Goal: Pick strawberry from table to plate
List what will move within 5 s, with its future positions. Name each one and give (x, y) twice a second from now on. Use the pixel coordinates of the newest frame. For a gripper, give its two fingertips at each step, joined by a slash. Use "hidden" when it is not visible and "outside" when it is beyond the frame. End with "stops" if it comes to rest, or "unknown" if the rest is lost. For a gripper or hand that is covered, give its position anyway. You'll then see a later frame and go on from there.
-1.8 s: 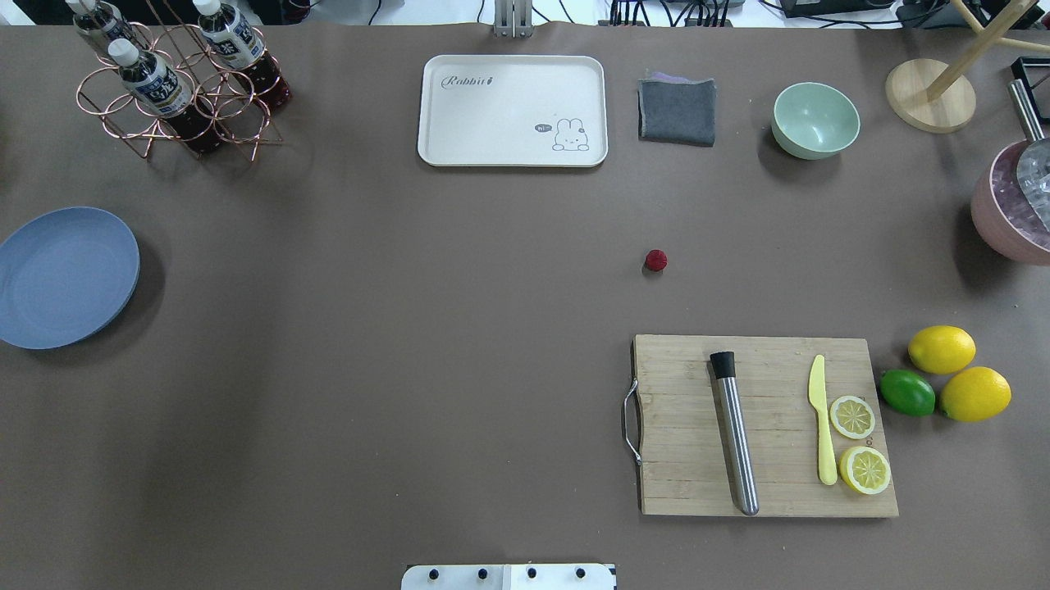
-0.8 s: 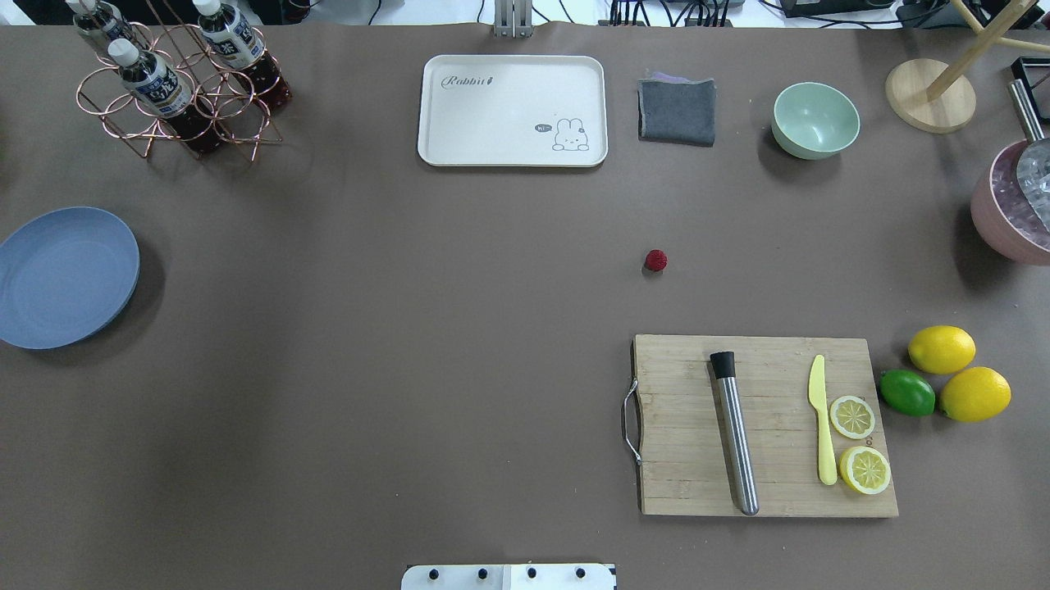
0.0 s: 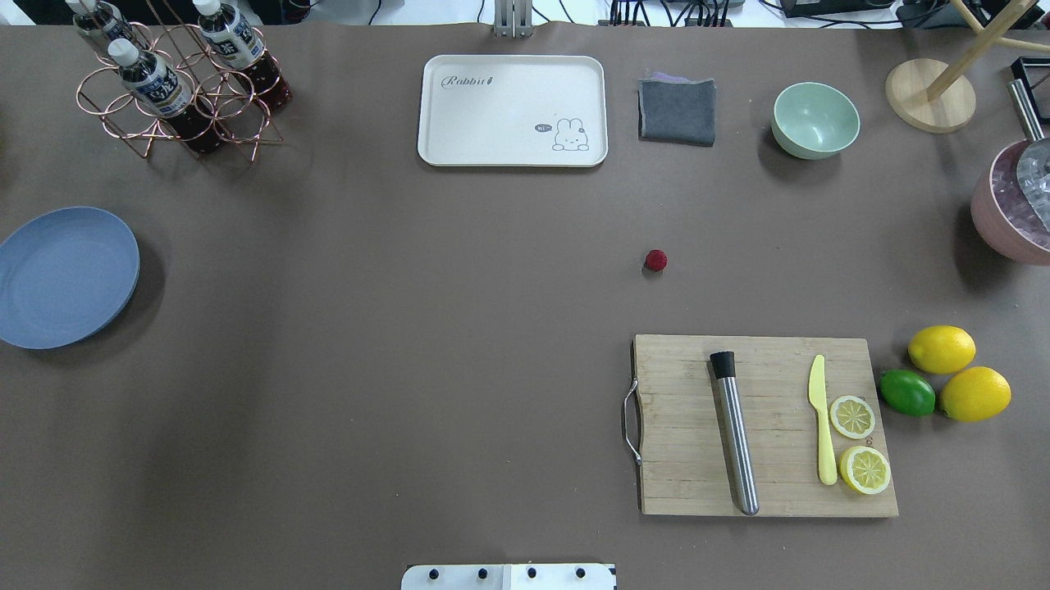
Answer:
blue plate: (61, 277) (61, 277) (61, 277) (61, 277) (61, 277) (61, 277) (68, 278) (97, 277) (168, 228) (267, 209) (431, 265)
robot's left gripper: outside outside outside outside outside/(4, 248) outside/(20, 262) outside/(13, 263) (29, 256)/(32, 257) (68, 202)/(70, 202) (184, 217)/(186, 216) (344, 274)/(346, 273)
robot's right gripper: outside outside outside outside (1017, 184)/outside (1003, 182)/outside (993, 183)/outside (990, 183)/outside (942, 176)/(1003, 181) (800, 197)/(861, 201) (721, 227)/(782, 234)

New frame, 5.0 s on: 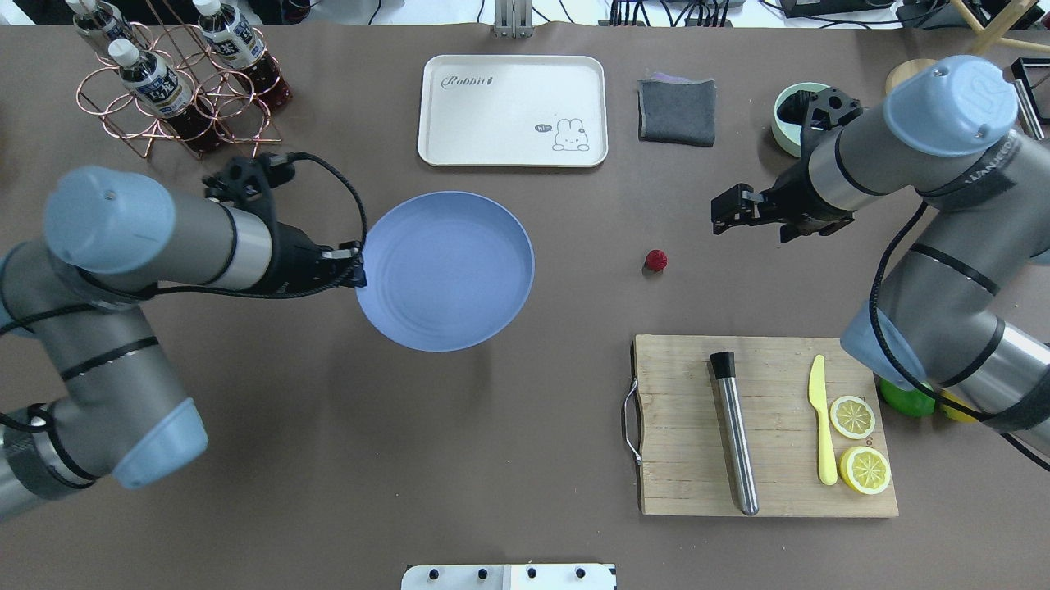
blue plate: (445, 270) (490, 304) (501, 333) (509, 347) stops
red strawberry: (655, 261) (655, 261) (655, 261) (655, 261) (655, 261) (655, 255) (655, 243) (610, 250) (544, 318) hidden hidden
robot's left gripper: (355, 278)/(357, 277) (409, 310)/(411, 309) (427, 356)/(429, 356) (409, 329)/(431, 323) (364, 294)/(421, 283) (355, 282)/(412, 271) (339, 253)/(396, 242) (257, 203)/(317, 201) (147, 223)/(204, 229) (104, 240)/(160, 245) (99, 241)/(156, 246)
robot's right gripper: (715, 229)/(777, 235) (655, 237)/(714, 243) (636, 235)/(694, 241) (633, 236)/(691, 241) (627, 245)/(682, 250) (632, 256)/(668, 259) (642, 244)/(662, 246) (602, 240)/(624, 243) (529, 315)/(551, 317) (512, 350)/(533, 351) (501, 349)/(525, 349)

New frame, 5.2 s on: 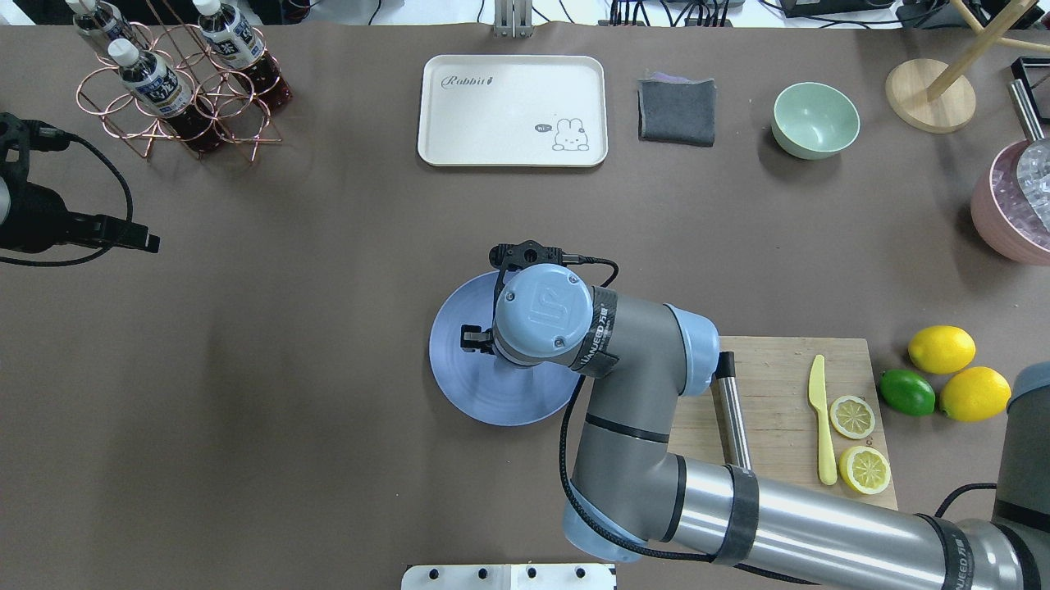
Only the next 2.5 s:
robot's left gripper: (98, 240)/(155, 245) (77, 232)/(133, 236) outside outside outside outside
robot's right gripper: (490, 346)/(532, 348) (531, 288)/(602, 297) (765, 244)/(841, 238) outside outside outside

